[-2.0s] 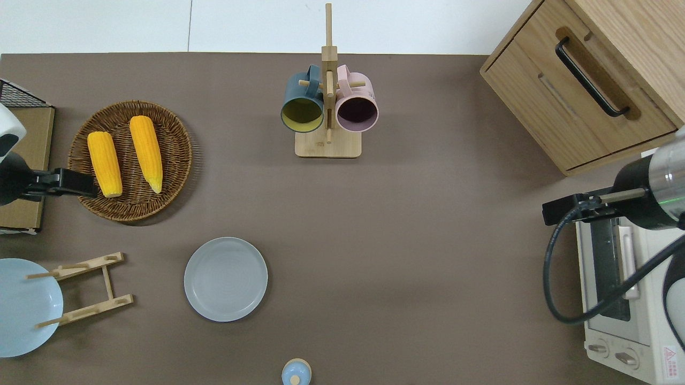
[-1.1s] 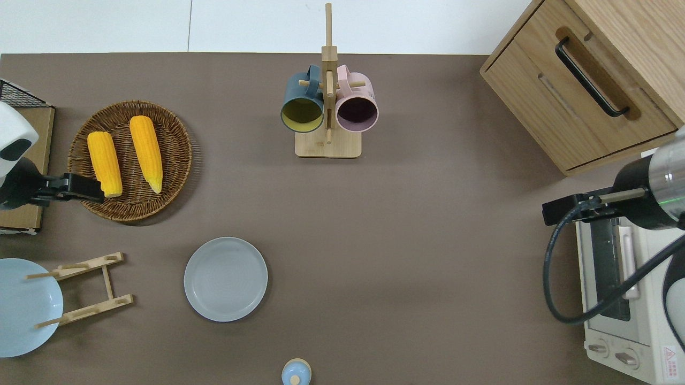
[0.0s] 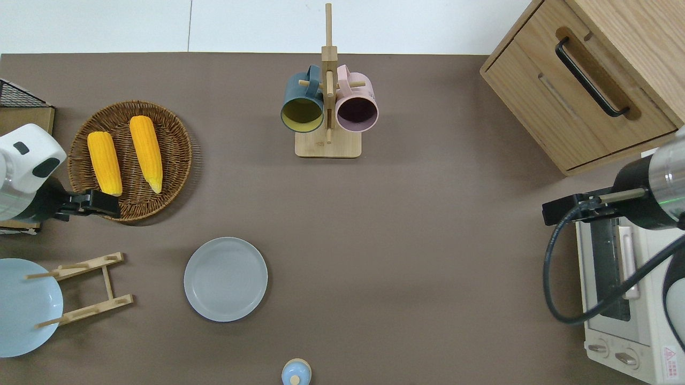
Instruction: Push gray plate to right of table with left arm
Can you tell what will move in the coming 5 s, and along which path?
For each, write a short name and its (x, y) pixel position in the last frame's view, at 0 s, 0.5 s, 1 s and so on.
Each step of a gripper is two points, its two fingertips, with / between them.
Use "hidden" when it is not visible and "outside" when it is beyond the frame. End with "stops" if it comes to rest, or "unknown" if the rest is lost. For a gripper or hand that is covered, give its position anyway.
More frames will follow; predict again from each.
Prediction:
gray plate: (226, 279) (226, 279) (226, 279) (226, 279) (226, 279) (226, 279) (226, 279) (226, 274) (227, 265) (238, 266) (260, 267)
robot's left gripper: (118, 213)/(70, 217) (143, 231)/(98, 233) (167, 246)/(126, 250) (180, 259)/(141, 263) (189, 265)/(151, 270) (198, 266)/(161, 271) (197, 268)/(173, 272) (194, 270)/(181, 272) (189, 270)/(187, 271) (205, 272)/(204, 273) (226, 276)/(224, 276)

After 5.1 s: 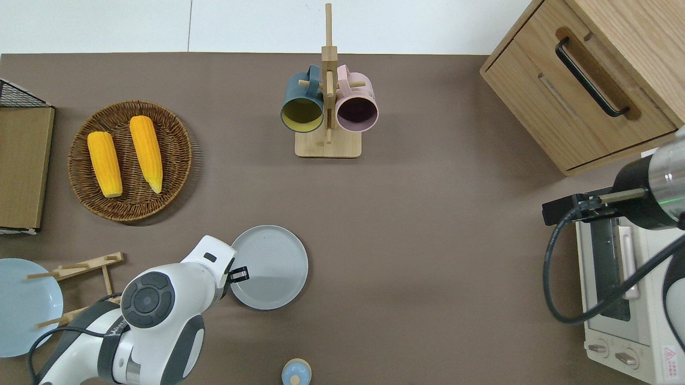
gray plate: (267, 267) (284, 266) (301, 265) (322, 263) (344, 261) (367, 259) (393, 257) (418, 256) (429, 258) (451, 254) (454, 253)
robot's left gripper: (231, 277)/(229, 278) (246, 278)/(245, 279) (266, 279)/(265, 279) (289, 280)/(287, 280) (308, 279)/(307, 279) (331, 278)/(330, 279) (360, 279)/(359, 279) (387, 278)/(386, 279) (399, 280)/(398, 281) (420, 277)/(419, 278) (423, 276)/(421, 278)

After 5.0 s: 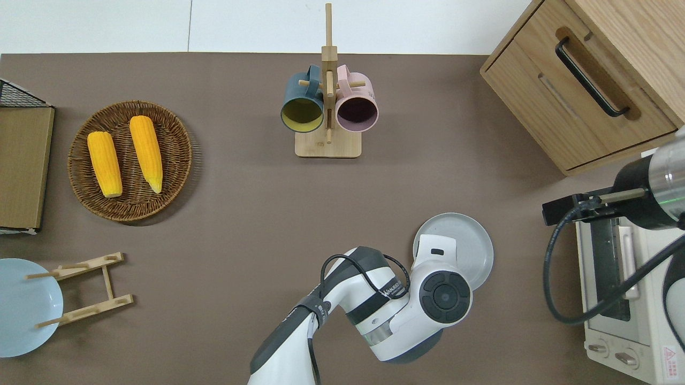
robot's left gripper: (423, 276)/(421, 278) (432, 270)/(408, 288) (432, 264)/(401, 286) (422, 263)/(389, 281) (394, 250)/(357, 265) (353, 235)/(311, 246) (294, 219)/(245, 226) (210, 203)/(158, 207) (144, 200)/(90, 203) (117, 202)/(65, 204) (128, 198)/(76, 200)

